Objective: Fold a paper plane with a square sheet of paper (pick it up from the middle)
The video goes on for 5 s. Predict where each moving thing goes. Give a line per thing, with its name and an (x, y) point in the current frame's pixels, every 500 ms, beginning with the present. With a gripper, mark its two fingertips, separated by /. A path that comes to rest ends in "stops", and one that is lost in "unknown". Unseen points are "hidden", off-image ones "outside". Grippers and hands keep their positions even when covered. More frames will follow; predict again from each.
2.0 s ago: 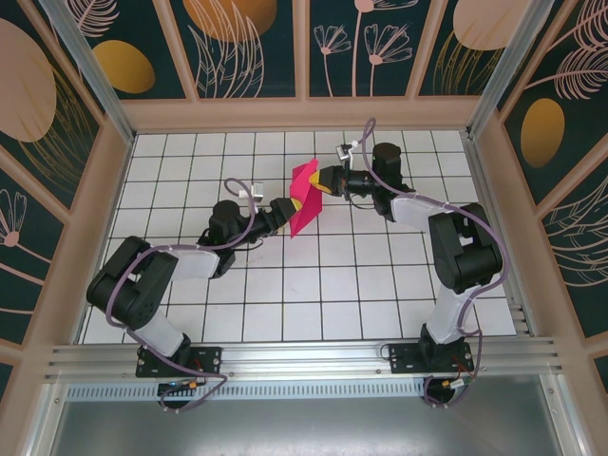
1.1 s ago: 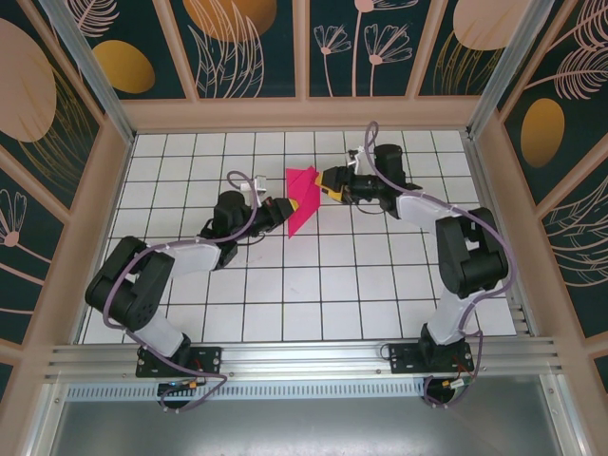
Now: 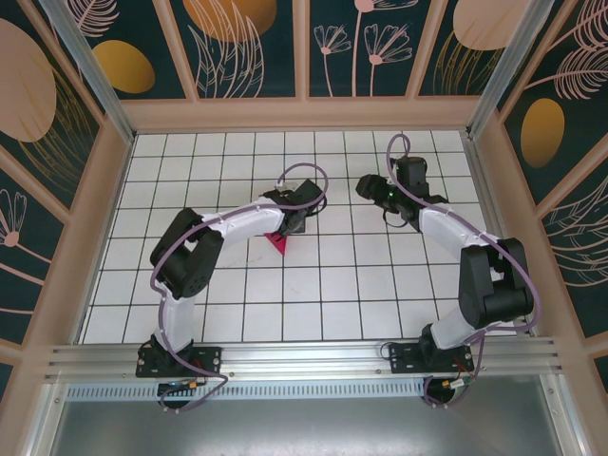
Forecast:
red folded paper: (283, 223) (282, 225) (280, 226) (289, 224) (300, 222) (311, 220) (309, 236) (321, 235) (321, 237) (321, 237) (316, 236)
robot's left gripper: (274, 221)/(289, 221) (230, 205)/(261, 194) (203, 218)/(232, 203) (212, 216)/(240, 202) (224, 216)/(250, 201) (228, 216)/(252, 201) (229, 216)/(253, 201) (245, 223)/(263, 208) (256, 229)/(275, 214) stops
robot's right gripper: (360, 186)/(376, 194) (304, 210)/(315, 211) (272, 231)/(281, 231) (298, 232)/(306, 230) (294, 228)/(303, 229) (289, 216)/(298, 217) (286, 234)/(294, 234) (311, 229)/(318, 231) (310, 221)/(319, 224) (336, 237)/(344, 238) (322, 238)/(330, 240)

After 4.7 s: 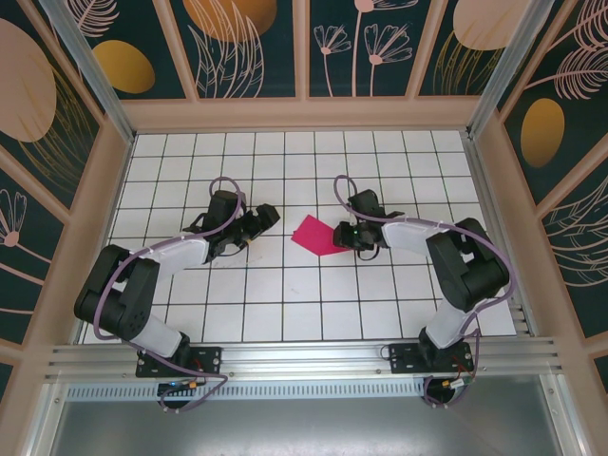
red folded paper: (321, 237) (312, 235) (303, 233) (299, 233) (295, 232) (294, 233) (294, 233) (295, 233) (295, 233) (298, 233) (301, 232)
robot's left gripper: (258, 232)/(276, 217) (260, 234)/(277, 219) (263, 235)/(279, 220) (268, 242)/(282, 226) (275, 252)/(287, 236) (281, 249)/(292, 234) (284, 246)/(295, 231) (282, 247)/(294, 232) (281, 247)/(293, 232) (287, 246)/(297, 232) (292, 237)/(297, 230)
robot's right gripper: (337, 240)/(345, 242) (314, 235)/(320, 239) (306, 228)/(312, 229) (308, 232)/(313, 234) stops

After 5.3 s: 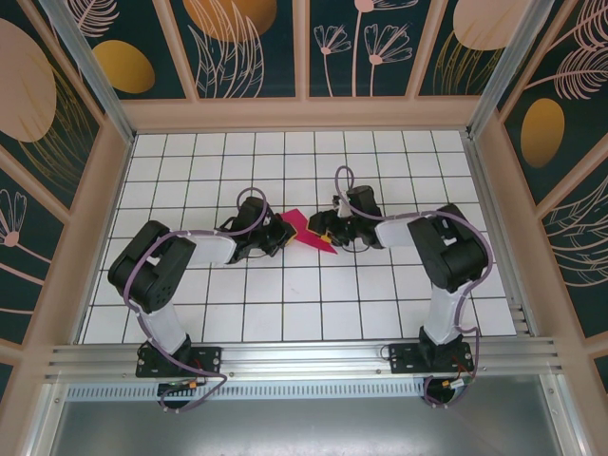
red folded paper: (302, 231) (301, 230) (295, 230) (295, 233) (294, 236) (287, 236) stops
robot's left gripper: (294, 234)/(295, 233) (294, 233)/(294, 233) (288, 234)/(289, 233) (289, 234)/(289, 234) (288, 233)/(289, 231) (271, 225)/(278, 217) (254, 218)/(264, 206) (259, 230)/(268, 221) (270, 231)/(277, 225) (275, 235)/(281, 229) (279, 232)/(283, 229)
robot's right gripper: (307, 227)/(317, 234) (308, 224)/(321, 219) (295, 248)/(305, 234) (292, 250)/(298, 239) (295, 242)/(297, 239) (292, 241)/(293, 239) (287, 239)/(287, 238) stops

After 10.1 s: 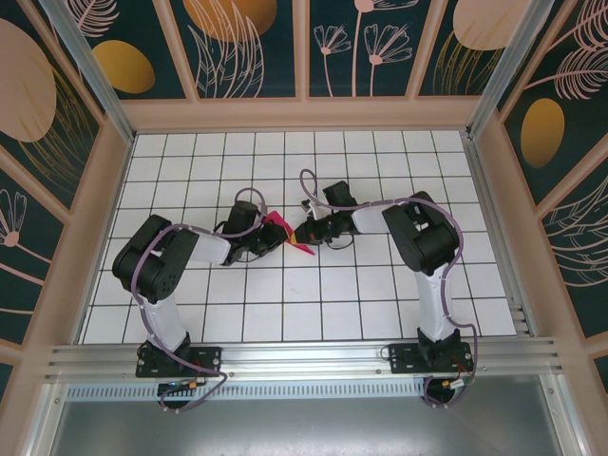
robot's left gripper: (286, 237)/(288, 236) (286, 237)/(287, 236) (286, 237)/(288, 236) (290, 226)/(293, 224) (291, 238)/(293, 237) stops
robot's right gripper: (293, 242)/(293, 242) (293, 242)/(295, 242) (300, 246)/(300, 246) (300, 246)/(300, 246) (300, 246)/(300, 246) (301, 246)/(304, 246) (306, 248)/(307, 249) (301, 242)/(302, 242) (299, 249)/(299, 249) (303, 251)/(303, 251) (314, 258)/(314, 258)

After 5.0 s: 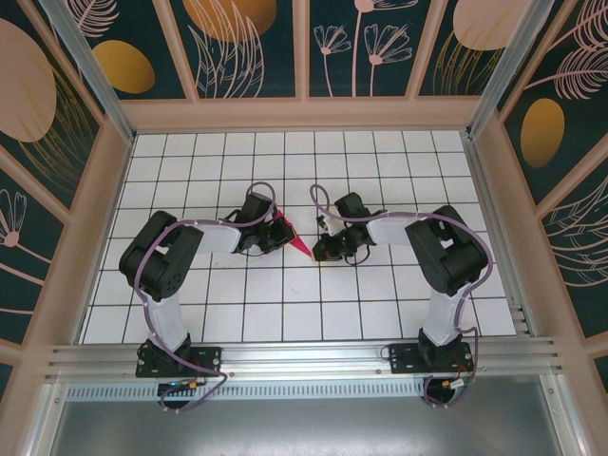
robot's left gripper: (291, 238)/(292, 237) (291, 238)/(292, 237) (290, 236)/(292, 235) (294, 230)/(296, 229) (298, 239)/(299, 239) (297, 241)/(298, 241) (295, 239)/(297, 238) (284, 231)/(286, 230) (280, 227)/(282, 226) (278, 226)/(281, 225) (269, 221)/(272, 220)
robot's right gripper: (314, 258)/(314, 258) (303, 243)/(303, 243) (303, 250)/(304, 250) stops

